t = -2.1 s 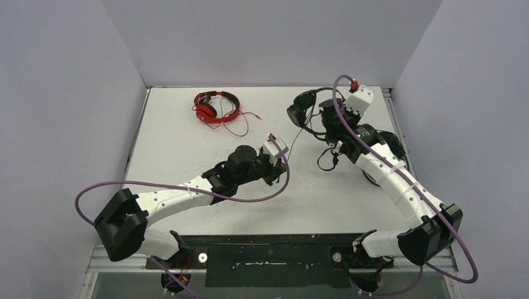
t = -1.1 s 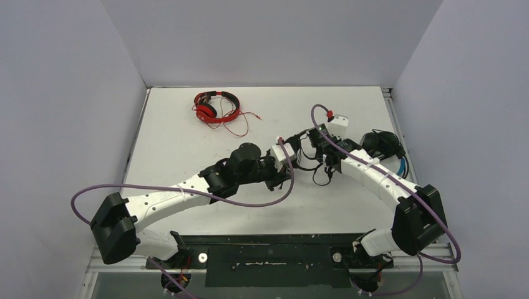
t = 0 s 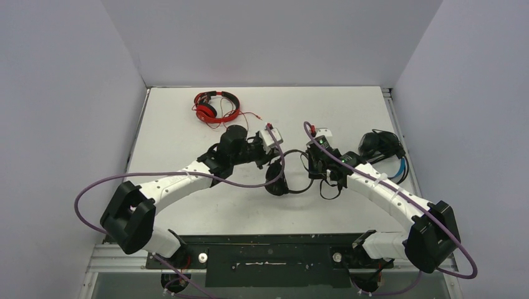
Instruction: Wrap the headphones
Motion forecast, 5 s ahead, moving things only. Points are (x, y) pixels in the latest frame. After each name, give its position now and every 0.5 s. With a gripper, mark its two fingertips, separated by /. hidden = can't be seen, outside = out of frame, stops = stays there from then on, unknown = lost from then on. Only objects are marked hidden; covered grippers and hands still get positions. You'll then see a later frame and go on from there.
black headphones: (288, 173) (287, 175) (287, 175) (287, 174) (287, 173) (288, 172) (289, 171) (291, 169) (299, 164) (318, 166) (327, 168)
robot's left gripper: (281, 152)/(281, 152) (281, 155)/(281, 155) (280, 154)/(280, 154) (277, 153)/(277, 154) (276, 151)/(277, 152) (276, 153)/(276, 154) (277, 154)/(278, 156) (272, 153)/(275, 157) (262, 160)/(268, 166) (260, 168)/(272, 176) (245, 167)/(264, 173)
robot's right gripper: (309, 172)/(310, 172) (306, 175)/(307, 175) (307, 175)/(308, 175) (308, 173)/(308, 173) (306, 171)/(307, 171) (308, 170)/(308, 170) (308, 170)/(309, 170) (311, 169)/(312, 169) (320, 165)/(320, 165) (339, 171)/(340, 171) (350, 178)/(351, 178)

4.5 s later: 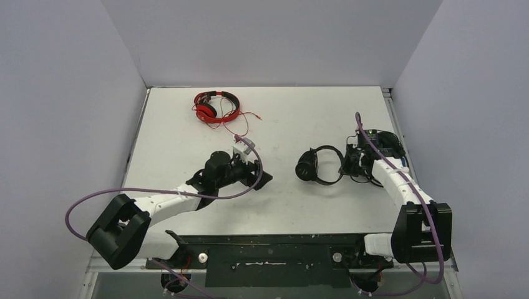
black headphones: (319, 166) (327, 169) (335, 171) stops
red headphones: (217, 107) (217, 107) (217, 107) (217, 107) (217, 107) (217, 107) (217, 107) (216, 110) (211, 116) (205, 133) (205, 134)
robot's left gripper: (260, 168)/(272, 176) (244, 166)/(263, 172) (226, 167)/(248, 167) (213, 167)/(235, 164) (194, 157)/(216, 149) (190, 132)/(211, 121) (199, 114)/(217, 102) (201, 121)/(217, 110) (200, 130)/(208, 126) (199, 158)/(210, 157) (210, 154)/(226, 151)
robot's right gripper: (340, 171)/(340, 171) (351, 178)/(352, 178) (357, 179)/(358, 180) (359, 174)/(368, 180) (342, 148)/(365, 159) (322, 143)/(347, 148) (321, 139)/(346, 143) (319, 138)/(344, 141) (318, 137)/(343, 140) (306, 142)/(330, 144) (279, 153)/(302, 152)

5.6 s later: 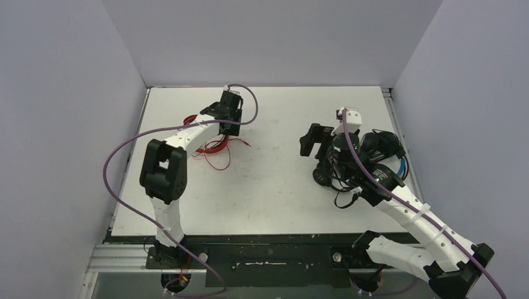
red headphones: (205, 134) (205, 134) (227, 137) (250, 153) (259, 164) (260, 165) (260, 165) (260, 165) (259, 159) (259, 142) (260, 137)
robot's left gripper: (219, 130)/(231, 132) (222, 133)/(230, 134) (237, 138)/(237, 138) (273, 157)/(274, 157) (278, 160)/(290, 160) (230, 141)/(241, 138) (210, 155)/(221, 152) (210, 157)/(221, 154) (218, 158)/(228, 158) (248, 164)/(257, 168) (255, 178)/(269, 181)
robot's right gripper: (301, 139)/(326, 141) (302, 140)/(327, 142) (302, 144)/(327, 147) (309, 159)/(333, 164) (313, 173)/(335, 180) (285, 172)/(300, 176) (272, 170)/(285, 173) (274, 174)/(281, 175) (282, 162)/(284, 162) (287, 137)/(289, 137) (289, 133)/(291, 133)

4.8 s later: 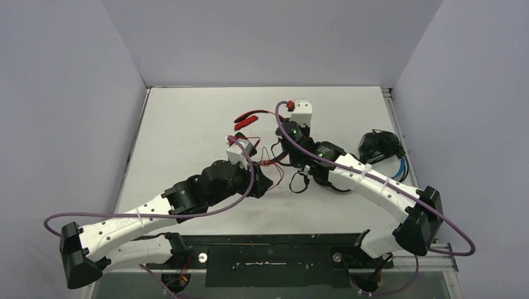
red headphones: (260, 138) (261, 135) (278, 131) (284, 144) (289, 142) (291, 131) (292, 125) (292, 98) (293, 88) (300, 78) (317, 70)
robot's left gripper: (260, 177)/(271, 181) (251, 176)/(268, 178) (262, 167)/(262, 167) (233, 128)/(233, 128) (135, 118)/(135, 118) (209, 163)/(209, 163) (240, 166)/(246, 167) (246, 162)/(266, 170) (269, 159)/(275, 162) (280, 169)/(280, 169) (311, 177)/(311, 177)
robot's right gripper: (288, 134)/(290, 134) (289, 133)/(291, 133) (304, 132)/(306, 132) (308, 147)/(310, 148) (313, 146)/(315, 147) (318, 134)/(319, 134) (320, 128)/(321, 128) (323, 97)/(325, 98) (322, 94)/(324, 94) (330, 85)/(331, 86) (339, 86)/(340, 88)

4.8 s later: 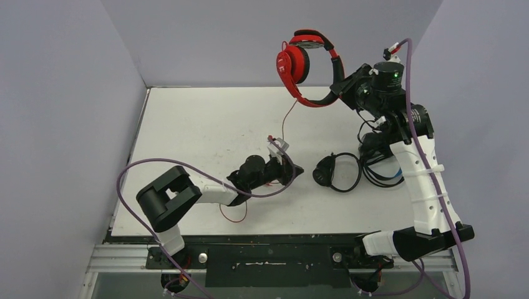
red headphones: (309, 68) (331, 76) (328, 108) (303, 135) (281, 160) (274, 165) (267, 168) (262, 168) (259, 165) (255, 166) (254, 163)
robot's left gripper: (304, 170)/(304, 170) (300, 198)/(300, 198) (280, 186)/(280, 186) (271, 146)/(271, 146) (260, 118)/(260, 118) (254, 107)/(254, 107) (267, 105)/(267, 105) (266, 97)/(266, 97) (255, 105)/(255, 105) (264, 106)/(264, 106) (266, 110)/(266, 110)
robot's right gripper: (333, 86)/(335, 87) (355, 95)/(356, 97) (355, 123)/(357, 125) (329, 138)/(331, 139) (304, 154)/(306, 154) (294, 160)/(296, 160) (290, 160)/(292, 159) (278, 161)/(280, 161) (284, 156)/(286, 155) (277, 156)/(278, 155) (275, 150)/(277, 149)

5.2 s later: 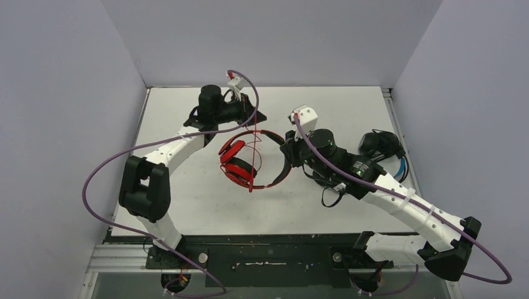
red headphones: (255, 160) (266, 119) (285, 83) (300, 87) (294, 113) (288, 139) (278, 161) (266, 180) (261, 178) (258, 158) (255, 127)
robot's left gripper: (267, 117)/(267, 117) (273, 136)/(274, 136) (277, 151)/(277, 151) (272, 165)/(272, 165) (275, 165)/(275, 165) (267, 147)/(267, 147) (256, 134)/(256, 135) (250, 116)/(251, 117) (257, 119)/(257, 119) (265, 134)/(265, 134) (275, 142)/(275, 142)
robot's right gripper: (280, 147)/(281, 146) (296, 111)/(298, 111) (322, 85)/(324, 85) (344, 86)/(346, 87) (336, 109)/(337, 110) (313, 141)/(314, 141) (303, 155)/(304, 155) (288, 169)/(290, 168) (284, 163)/(286, 163) (282, 149)/(284, 149) (288, 112)/(290, 112)

